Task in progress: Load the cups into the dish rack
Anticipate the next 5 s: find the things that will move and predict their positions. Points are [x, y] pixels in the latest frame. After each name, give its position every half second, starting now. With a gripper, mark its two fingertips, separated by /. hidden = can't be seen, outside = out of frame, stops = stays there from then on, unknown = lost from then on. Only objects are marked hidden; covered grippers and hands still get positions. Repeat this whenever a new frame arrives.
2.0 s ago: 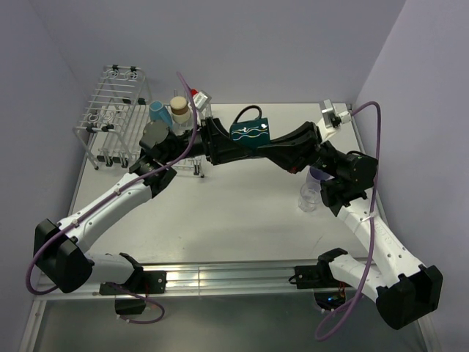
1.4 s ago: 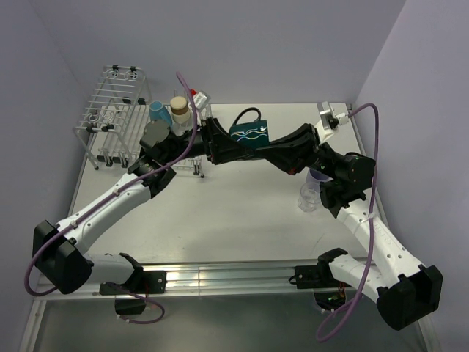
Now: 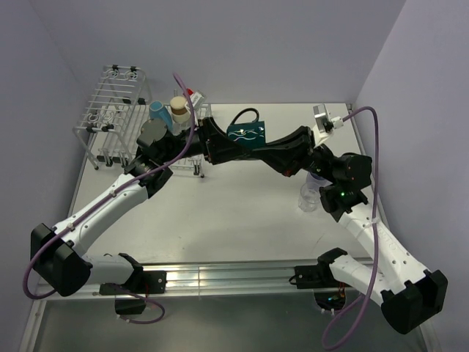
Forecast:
dark green mug: [246, 137] [245, 139] [243, 139] [238, 135] [235, 133] [223, 131] [202, 110] [190, 112] [184, 121] [185, 129] [187, 129]
robot's left gripper: [247, 145]/[250, 149] [245, 147]/[248, 151] [244, 146]/[246, 151] [238, 141]/[241, 145] [234, 140]/[238, 143] [218, 139]/[227, 140] [190, 112]/[211, 107] [175, 120]/[199, 119] [169, 125]/[193, 126] [172, 132]/[194, 134] [173, 132]/[195, 134]
robot's right gripper: [252, 149]/[252, 148] [251, 151]/[251, 150] [250, 151]/[250, 148] [248, 153]/[250, 145] [249, 146]/[254, 137] [253, 136]/[263, 127] [255, 134]/[266, 128] [254, 137]/[266, 132] [252, 138]/[264, 132] stops

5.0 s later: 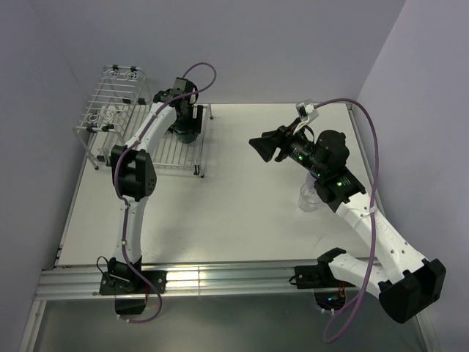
lavender plastic cup: [317, 178] [317, 178] [317, 178] [317, 178] [317, 178] [317, 178] [317, 178] [314, 177] [305, 167] [259, 117] [230, 120]
robot's left gripper: [173, 132]/[195, 134] [175, 131]/[197, 134] [176, 131]/[198, 134] [173, 113]/[197, 114] [162, 100]/[189, 98] [175, 111]/[202, 110] [174, 115]/[201, 115] [174, 116]/[201, 116] [177, 118]/[204, 118] [192, 121]/[211, 120] [209, 124]/[220, 124]
robot's right gripper: [250, 139]/[262, 134] [250, 140]/[262, 134] [250, 140]/[262, 134] [250, 141]/[262, 135] [273, 133]/[290, 136] [303, 153]/[317, 159] [307, 162]/[319, 167] [305, 169]/[314, 173] [302, 163]/[302, 163] [262, 111]/[262, 111] [239, 113]/[239, 113]

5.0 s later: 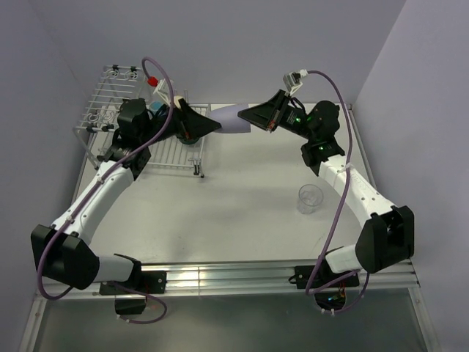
lavender plastic cup: [231, 120] [224, 124] [220, 127] [204, 114] [178, 115] [166, 125] [158, 133] [157, 139] stops
robot's left gripper: [208, 124]/[220, 124] [213, 125]/[221, 125] [214, 127]/[219, 128] [198, 119]/[206, 119] [162, 113]/[181, 109] [153, 129]/[173, 128] [147, 136]/[166, 135] [146, 139]/[164, 137] stops
robot's right gripper: [239, 113]/[239, 113] [230, 118]/[230, 118] [225, 120]/[225, 120] [247, 112]/[249, 115] [265, 122]/[270, 125] [265, 127]/[271, 130] [263, 130]/[269, 133] [262, 132]/[268, 135] [262, 132]/[268, 135] stops

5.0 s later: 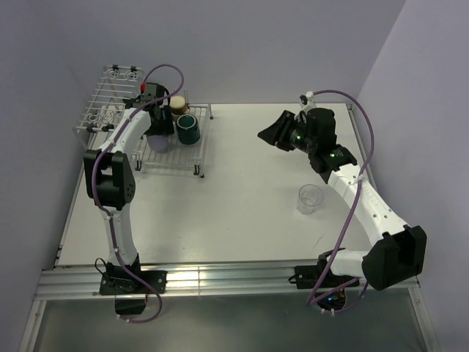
clear glass tumbler: [310, 199] [310, 199] [310, 199] [309, 198] [306, 196] [285, 179] [242, 137] [235, 132] [231, 132] [230, 135] [210, 124]
robot's left gripper: [143, 138]/[165, 136] [148, 131]/[171, 129] [169, 120]/[195, 119] [168, 121]/[194, 120] [168, 125]/[194, 124] [178, 129]/[203, 128] [206, 128]/[224, 130] [219, 127]/[230, 132] [221, 130]/[231, 135] [222, 132]/[229, 136] [209, 131]/[219, 134]
robot's right gripper: [258, 134]/[265, 137] [270, 138]/[278, 141] [293, 172]/[303, 176] [297, 188]/[306, 192] [298, 192]/[300, 194] [276, 164]/[276, 164] [245, 129]/[245, 129] [243, 124]/[243, 124] [237, 124]/[237, 124] [236, 124]/[235, 125] [244, 123]/[245, 127]

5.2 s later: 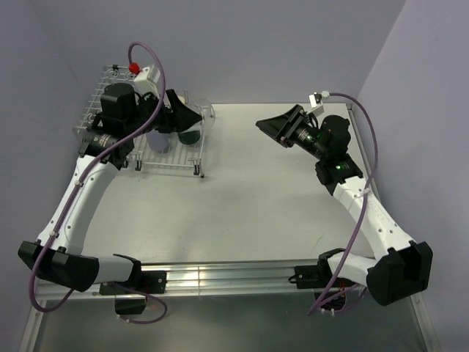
clear glass tumbler: [196, 116] [168, 136] [169, 138] [173, 143] stops
robot's left gripper: [184, 117]/[200, 117] [158, 139]/[179, 136] [160, 140]/[180, 138] [164, 146]/[183, 144] [165, 149]/[184, 147] [165, 148]/[185, 147] [165, 148]/[185, 146] [165, 148]/[186, 147] [165, 149]/[186, 147] [161, 137]/[186, 135] [148, 121]/[178, 121]
robot's right gripper: [257, 122]/[261, 126] [268, 134]/[275, 138] [267, 136]/[275, 139] [267, 139]/[275, 142] [267, 139]/[275, 143] [267, 140]/[275, 143] [267, 140]/[274, 144] [266, 141]/[274, 144] [266, 142]/[274, 145] [266, 143]/[275, 147] [275, 140]/[286, 144]

